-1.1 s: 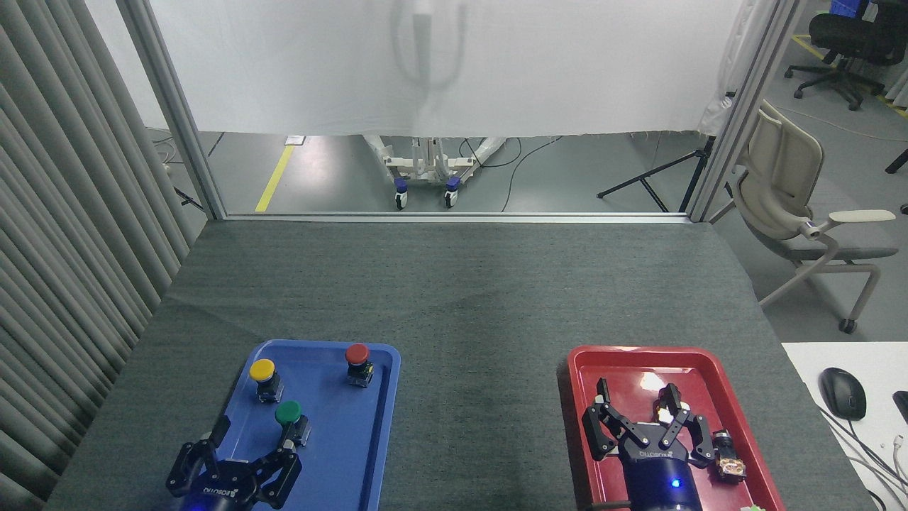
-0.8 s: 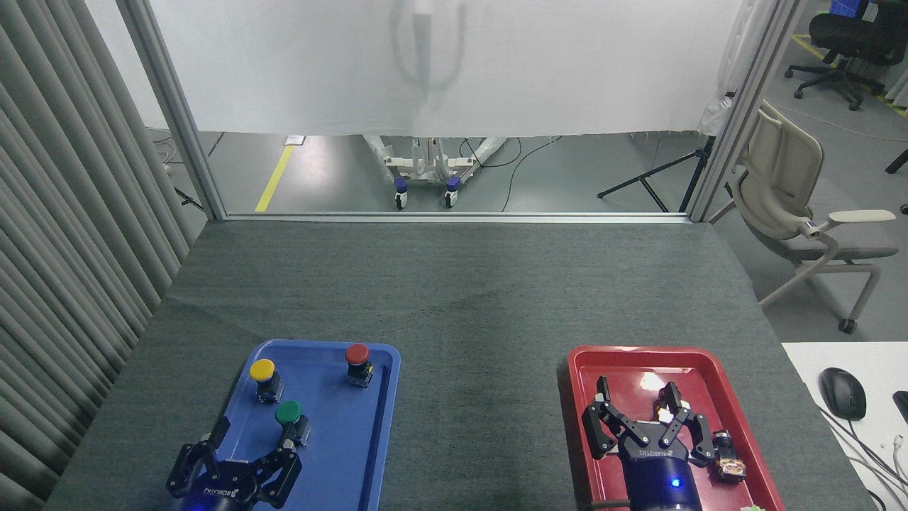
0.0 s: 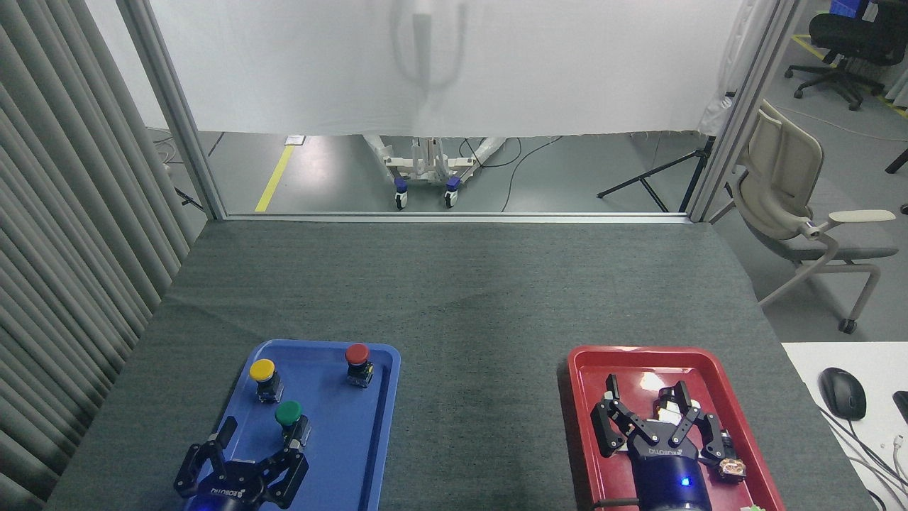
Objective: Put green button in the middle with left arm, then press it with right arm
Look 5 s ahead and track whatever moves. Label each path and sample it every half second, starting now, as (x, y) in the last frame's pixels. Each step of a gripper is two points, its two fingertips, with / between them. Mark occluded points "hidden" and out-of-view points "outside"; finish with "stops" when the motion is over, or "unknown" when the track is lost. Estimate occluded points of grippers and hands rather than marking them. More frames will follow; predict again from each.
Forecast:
green push button: (292, 423) (292, 423) (292, 423) (294, 423) (300, 420) (328, 406) (403, 392) (477, 397) (481, 410) stops
robot's left gripper: (234, 415)/(293, 418) (237, 417)/(294, 421) (257, 428)/(311, 432) (269, 428)/(320, 436) (299, 419)/(312, 420) (301, 415)/(310, 417) (414, 378)/(421, 383) (472, 397)/(481, 404) (469, 393)/(510, 426) (333, 393)/(388, 406) (269, 396)/(327, 406)
robot's right gripper: (676, 383)/(613, 378) (678, 382)/(615, 377) (676, 384)/(614, 381) (678, 383)/(616, 379) (678, 368)/(616, 364) (686, 369)/(624, 363) (684, 368)/(622, 362) (684, 367)/(622, 361) (683, 368)/(621, 362) (678, 370)/(617, 365) (619, 359)/(597, 358)

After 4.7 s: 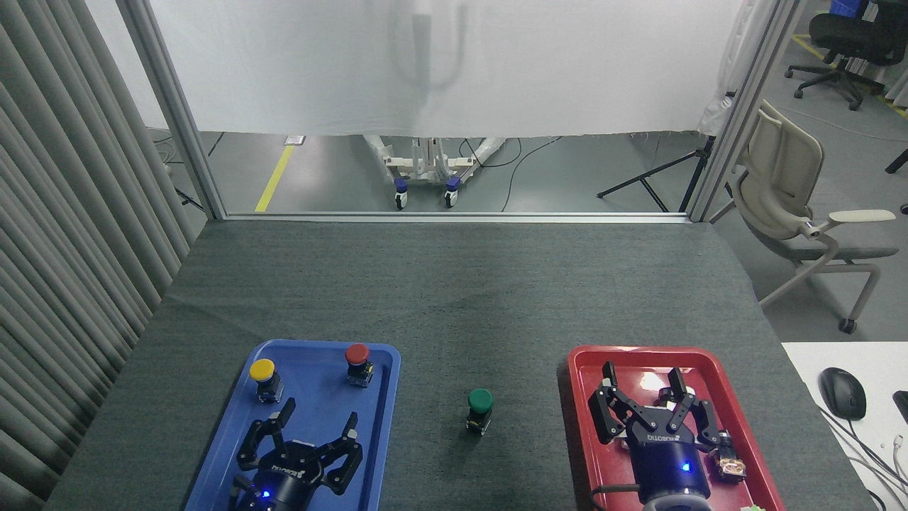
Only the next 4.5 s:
robot's left gripper: (297, 396)/(354, 408) (270, 398)/(327, 409) (271, 394)/(328, 405) (275, 393)/(331, 404) (275, 395)/(331, 407) (278, 392)/(334, 405) (283, 393)/(339, 407) (299, 392)/(353, 410) (315, 394)/(368, 410) (404, 399)/(453, 425)
robot's right gripper: (670, 371)/(611, 366) (588, 358)/(585, 358) (518, 359)/(518, 359) (483, 387)/(483, 387) (479, 401)/(479, 401) (479, 401)/(479, 401) (527, 363)/(471, 370) (600, 367)/(540, 367) (658, 401)/(596, 397) (666, 407)/(606, 401)

